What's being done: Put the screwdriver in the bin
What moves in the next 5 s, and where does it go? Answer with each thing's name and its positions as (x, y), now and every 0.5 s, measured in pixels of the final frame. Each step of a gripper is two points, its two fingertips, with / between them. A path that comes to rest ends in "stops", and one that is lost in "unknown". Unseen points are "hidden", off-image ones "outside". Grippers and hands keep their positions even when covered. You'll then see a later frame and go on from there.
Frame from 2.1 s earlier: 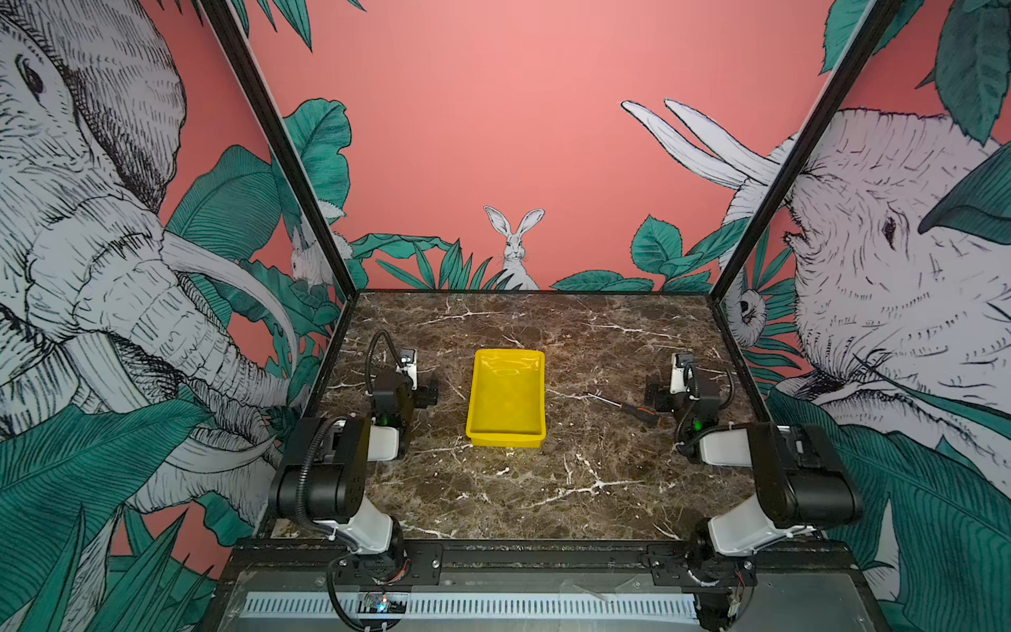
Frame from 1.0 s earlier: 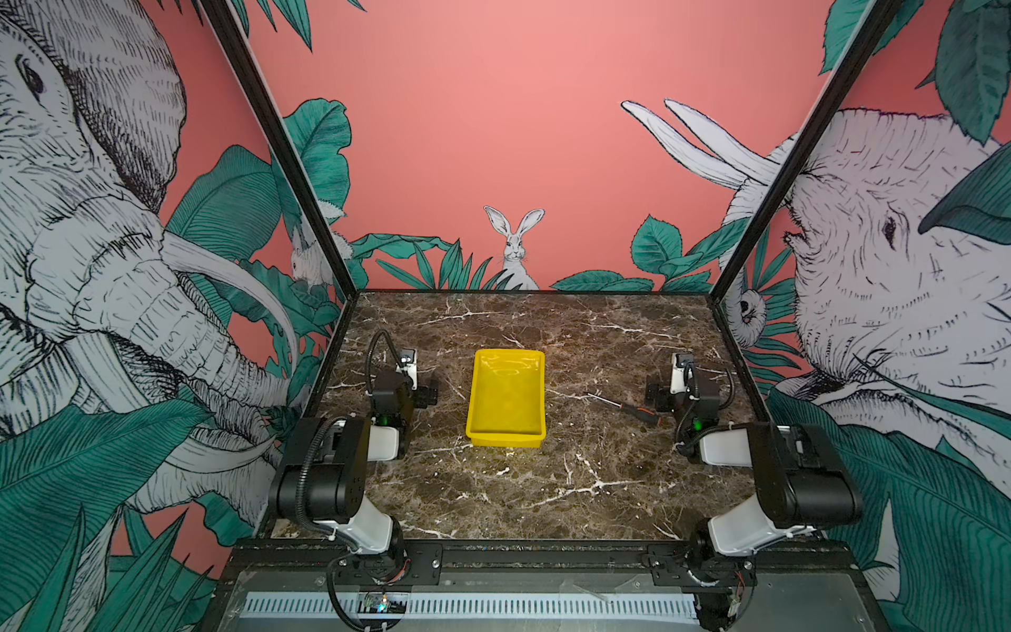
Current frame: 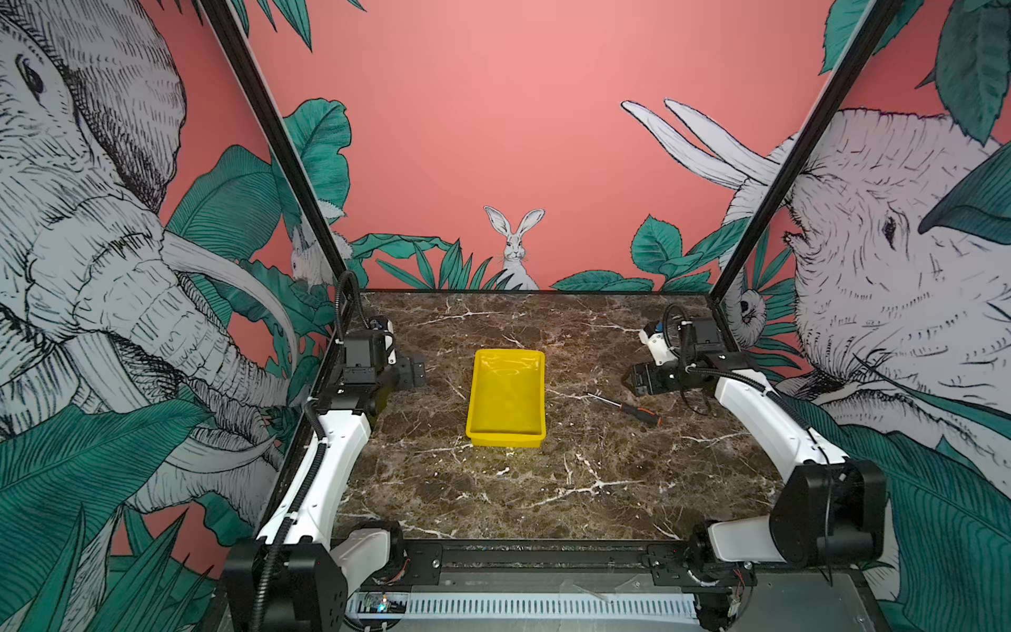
black-handled screwdriver: (627, 409) (627, 409) (627, 409) (627, 409) (627, 411) (624, 412) (605, 389) (548, 385) (509, 393) (514, 396) (524, 399)
left gripper: (423, 384)/(422, 363) (423, 384)/(422, 363) (424, 384)/(423, 363) (425, 385)/(423, 364) (423, 390)/(422, 369) (423, 401)/(420, 379) (421, 409)/(417, 387) (425, 406)/(420, 384) stops
right gripper: (635, 393)/(627, 374) (632, 423)/(622, 406) (629, 420)/(626, 404) (625, 418)/(630, 403) (624, 425)/(628, 412) (624, 423)/(632, 415) (607, 401)/(615, 393) (553, 401)/(563, 395) (515, 411)/(525, 403) (520, 412)/(523, 401) (529, 415)/(521, 398)

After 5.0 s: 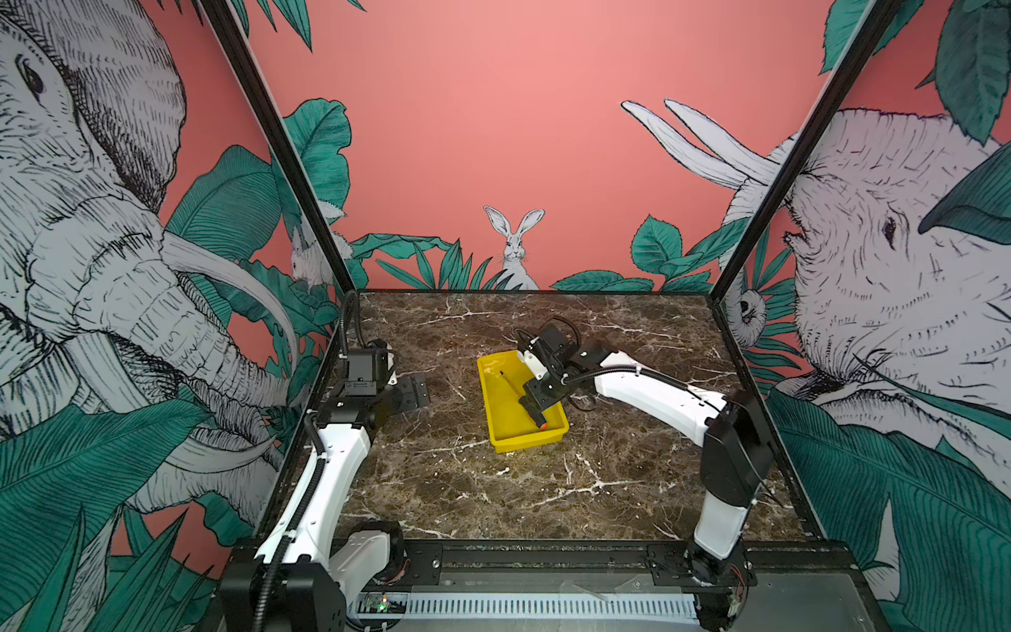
left gripper: (428, 403)/(423, 381) (442, 395)/(437, 376) (469, 389)/(466, 369) (487, 382)/(484, 361) (490, 378)/(488, 359) (487, 367)/(485, 346) (456, 366)/(456, 345) (439, 383)/(439, 363) (432, 411)/(432, 392) (437, 408)/(437, 391) (434, 403)/(434, 384)
right gripper: (529, 416)/(521, 398) (573, 407)/(564, 387) (598, 425)/(592, 402) (610, 436)/(605, 412) (616, 436)/(611, 412) (622, 427)/(621, 401) (638, 390)/(636, 367) (643, 408)/(643, 389) (636, 409)/(636, 391) (645, 406)/(645, 389) (645, 405)/(645, 387)

